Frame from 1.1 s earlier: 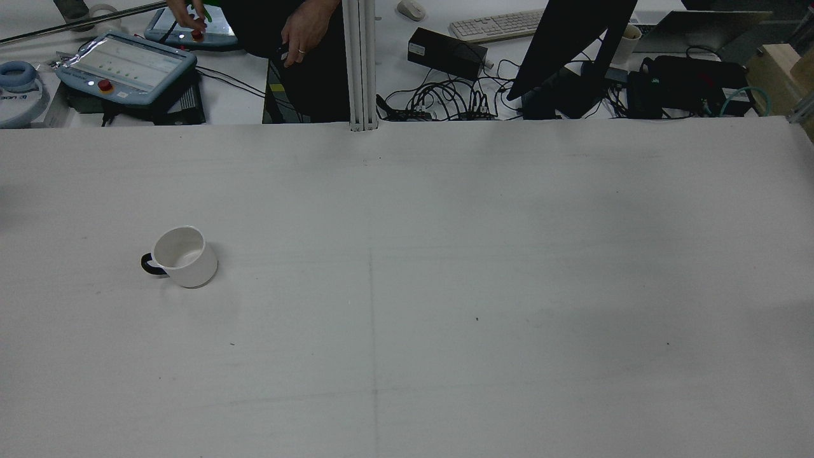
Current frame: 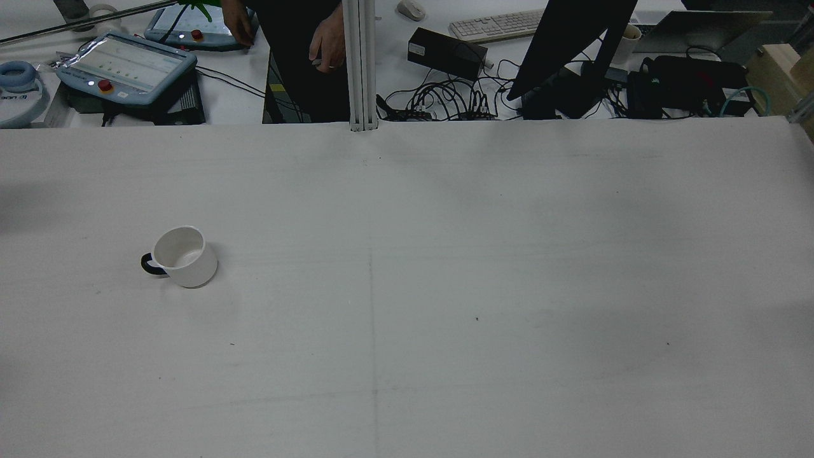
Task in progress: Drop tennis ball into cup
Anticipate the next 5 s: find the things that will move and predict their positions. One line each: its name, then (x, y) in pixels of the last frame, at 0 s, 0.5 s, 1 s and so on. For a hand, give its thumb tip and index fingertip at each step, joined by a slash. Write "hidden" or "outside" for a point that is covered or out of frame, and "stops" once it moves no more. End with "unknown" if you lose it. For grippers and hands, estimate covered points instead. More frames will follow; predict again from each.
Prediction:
yellow tennis ball: hidden hidden hidden hidden hidden (49, 177) (101, 198) (132, 212) (148, 221) (163, 236) (179, 250)
black and white robot hand: outside outside outside outside outside (86, 207)/(77, 176) (135, 227)/(126, 197) (163, 239)/(156, 211) (170, 237)/(168, 202) (167, 229)/(175, 181) (164, 222)/(181, 161)
human hand on the left: (239, 41)/(252, 45) (259, 53)/(262, 61) (261, 56)/(263, 65) (263, 54)/(265, 65) (262, 56)/(261, 66) (256, 57)/(253, 67) stops
human hand on the right: (312, 59)/(318, 69) (364, 48)/(367, 57) (378, 51)/(383, 59) (393, 50)/(402, 56) (382, 51)/(387, 58) (373, 53)/(377, 61) stops

